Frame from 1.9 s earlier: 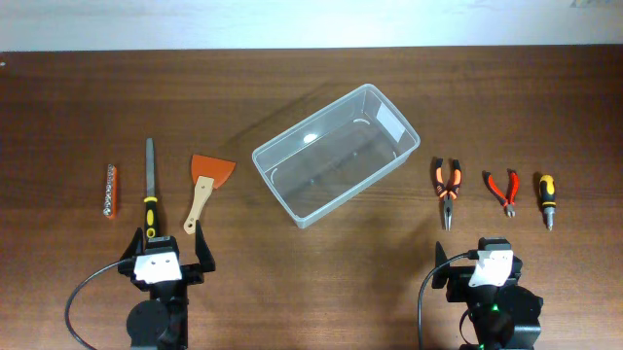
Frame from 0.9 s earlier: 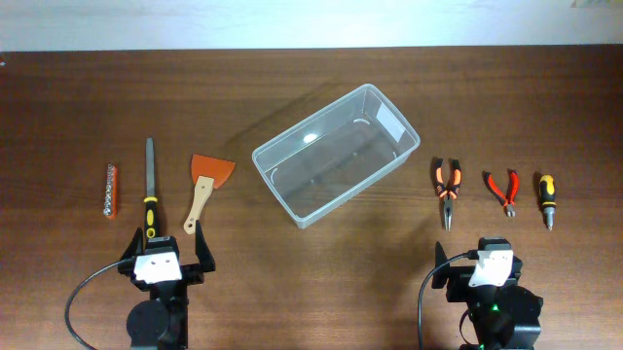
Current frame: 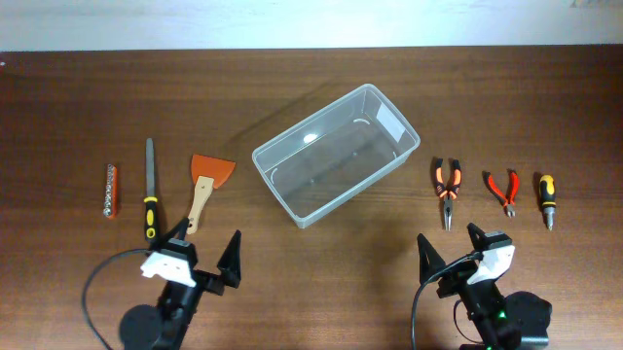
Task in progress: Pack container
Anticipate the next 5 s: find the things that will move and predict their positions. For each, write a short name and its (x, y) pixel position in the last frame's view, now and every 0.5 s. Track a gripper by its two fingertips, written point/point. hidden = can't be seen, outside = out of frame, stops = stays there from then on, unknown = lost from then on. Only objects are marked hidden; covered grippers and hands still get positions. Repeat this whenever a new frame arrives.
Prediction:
robot's left gripper: (187, 219)/(236, 232) (169, 160)/(224, 166) (198, 136)/(245, 136) (256, 160)/(290, 166) (269, 181)/(305, 181) (273, 186)/(307, 185) (269, 196)/(298, 193) (298, 211)/(306, 212) (326, 221)/(326, 221) (332, 231)/(332, 231) (337, 224)/(337, 224)
robot's right gripper: (422, 238)/(467, 227) (433, 196)/(482, 187) (432, 138)/(474, 133) (422, 123)/(460, 122) (411, 124)/(446, 121) (396, 135)/(425, 131) (396, 131)/(423, 128) (401, 130)/(420, 128) (409, 118)/(409, 118) (400, 126)/(400, 126) (399, 146)/(399, 146)

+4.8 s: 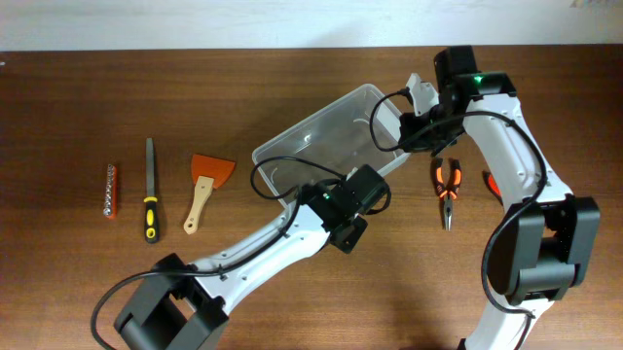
clear plastic container: (336, 155) (337, 151) (341, 145) (345, 146) (346, 146) (346, 146) (345, 146) (327, 147) stops
robot's left gripper: (336, 225)/(336, 225) (327, 216)/(327, 216) (309, 202)/(309, 202) (291, 192)/(291, 192) (279, 188)/(282, 189) (227, 142)/(239, 144) (218, 149)/(230, 151) (217, 152)/(229, 153) (170, 143)/(205, 144) (183, 170)/(215, 176) (189, 188)/(218, 195)
robot's right gripper: (400, 145)/(400, 145) (398, 155)/(398, 155) (399, 164)/(399, 164) (392, 174)/(392, 174) (387, 142)/(387, 142) (443, 111)/(443, 111) (422, 131)/(422, 131) (395, 133)/(395, 133) (436, 135)/(437, 135) (460, 98)/(513, 94) (465, 125)/(521, 119)

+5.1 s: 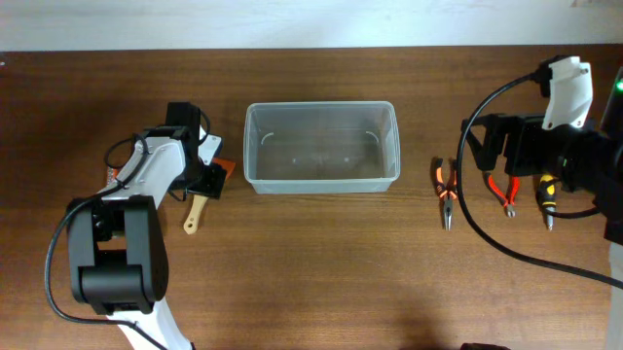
orange scraper with wooden handle: (206, 191) (206, 191) (207, 188) (196, 117) (296, 97) (339, 127) (336, 151) (340, 155) stops
robot's left gripper: (189, 184)/(218, 191) (191, 185)/(219, 191) (198, 188)/(212, 191) (186, 116)/(198, 118) (315, 71)/(322, 86) (330, 125)/(332, 137) (335, 140)/(338, 151) (340, 148)/(342, 159) (345, 140)/(346, 153) (333, 129)/(342, 167) (235, 62)/(271, 107)
robot's right gripper: (465, 127)/(521, 122) (464, 131)/(519, 126) (464, 131)/(519, 126) (464, 131)/(519, 126) (464, 131)/(519, 126) (463, 134)/(518, 130) (463, 137)/(518, 132) stops

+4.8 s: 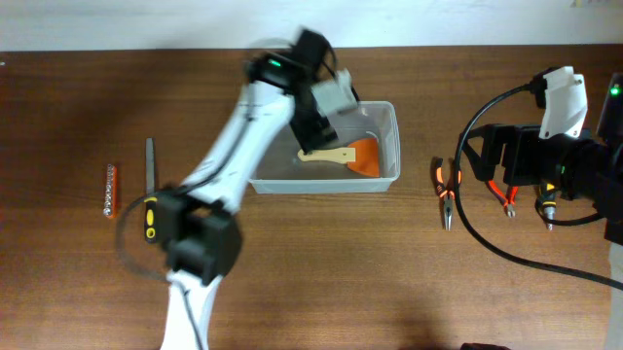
metal file with yellow-black handle: (151, 191) (151, 191) (151, 191) (151, 191) (152, 190) (156, 190) (161, 192) (222, 155) (322, 122) (328, 122) (317, 129)
robot's left gripper: (305, 100)/(324, 140) (150, 102)/(201, 114) (139, 201)/(183, 190) (141, 222)/(184, 211) (148, 214)/(174, 207) (156, 211)/(166, 208) (164, 214)/(168, 213) (191, 127)/(196, 128) (313, 112)/(315, 119) (300, 130)/(300, 136) (295, 124)/(295, 129)

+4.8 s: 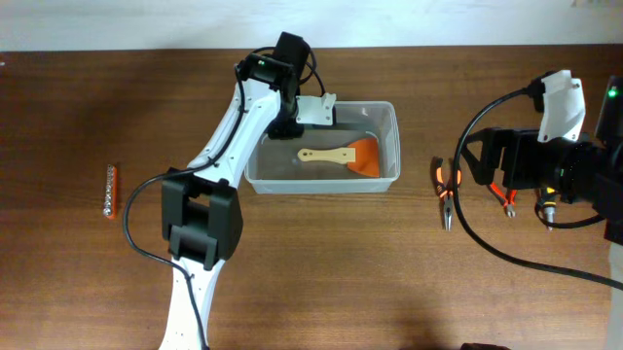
orange socket rail: (111, 191) (111, 191) (111, 191) (111, 191) (111, 191) (111, 191) (111, 191) (111, 191) (111, 191) (115, 194) (120, 129)
robot's left gripper: (294, 123)/(294, 129) (296, 108)/(300, 147) (260, 74)/(284, 119) (113, 151)/(165, 153) (85, 204)/(129, 193) (92, 207)/(132, 198) (91, 204)/(125, 198) (98, 207)/(126, 201) (108, 205)/(120, 203) (117, 207)/(122, 206) (113, 142)/(119, 141)
robot's right gripper: (461, 144)/(516, 141) (461, 145)/(516, 142) (461, 146)/(515, 143) (461, 146)/(515, 143) (454, 141)/(505, 141) (451, 143)/(500, 143) (450, 145)/(500, 145) (449, 149)/(499, 150) (449, 151)/(499, 152) stops

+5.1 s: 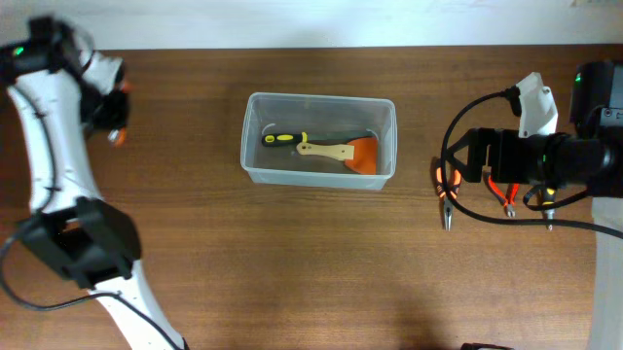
clear plastic container: (319, 141) (319, 141) (319, 141) (319, 141) (319, 141) (319, 141) (319, 149) (318, 154) stops
orange socket rail: (121, 113) (285, 101) (311, 137) hidden (323, 154) (333, 163) (341, 177) (345, 183) stops
robot's left gripper: (127, 116)/(133, 116) (292, 103)/(294, 109) (317, 130)/(316, 135) (324, 129)/(323, 134) (326, 151)/(325, 157) (337, 167)/(336, 172) (340, 149)/(334, 187) (357, 66)/(373, 113) (399, 89)/(416, 131) (299, 44)/(337, 81) (97, 89)/(155, 83)
robot's right gripper: (449, 155)/(498, 157) (449, 155)/(498, 157) (449, 155)/(498, 157) (449, 157)/(498, 159) (449, 157)/(498, 159) (449, 157)/(498, 159) (448, 158)/(498, 160) (448, 159)/(497, 161) (453, 153)/(504, 155) (452, 142)/(501, 147) (444, 162)/(485, 170)

